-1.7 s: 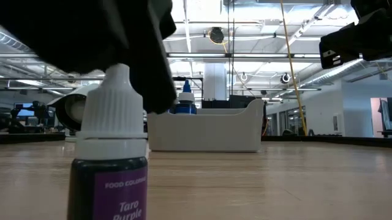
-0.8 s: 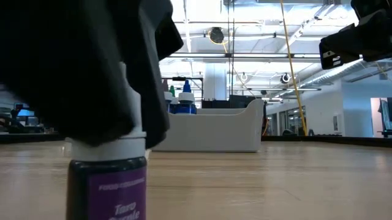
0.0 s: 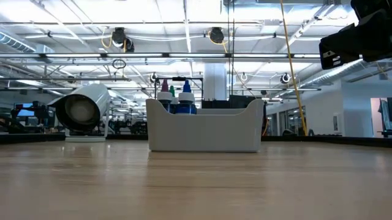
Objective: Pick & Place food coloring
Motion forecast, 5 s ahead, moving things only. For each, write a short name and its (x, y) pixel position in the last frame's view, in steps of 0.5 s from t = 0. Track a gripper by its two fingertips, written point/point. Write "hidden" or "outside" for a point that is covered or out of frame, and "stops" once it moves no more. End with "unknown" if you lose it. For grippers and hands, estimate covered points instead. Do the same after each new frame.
taro purple food coloring bottle: hidden hidden (104, 37) (165, 76) (209, 99) (224, 114) hidden hidden hidden hidden hidden
robot's left gripper: outside outside (100, 54)/(96, 50) (210, 47)/(210, 45) (237, 88)/(239, 88) (231, 105)/(233, 106) (223, 121)/(225, 122) (225, 124)/(227, 125) (223, 126)/(227, 126) (223, 86)/(231, 83) (148, 10)/(146, 6)

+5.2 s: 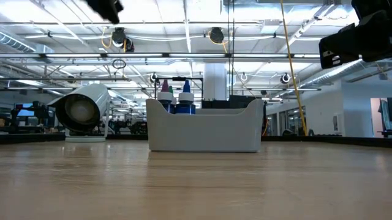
robot's left gripper: (120, 23)/(120, 22) (100, 28)/(100, 28) (96, 36)/(96, 36) (96, 59)/(96, 59) (102, 66)/(102, 66) (100, 75)/(100, 75) (100, 81)/(100, 81) (90, 62)/(90, 62) (88, 54)/(88, 54) (84, 45)/(84, 45) (84, 43)/(83, 43)
robot's right gripper: (326, 44)/(326, 44) (328, 35)/(328, 35) (336, 32)/(336, 32) (337, 29)/(337, 29) (316, 63)/(316, 63) (308, 69)/(308, 69) (306, 72)/(306, 72) (310, 70)/(310, 70) (311, 66)/(311, 66) stops

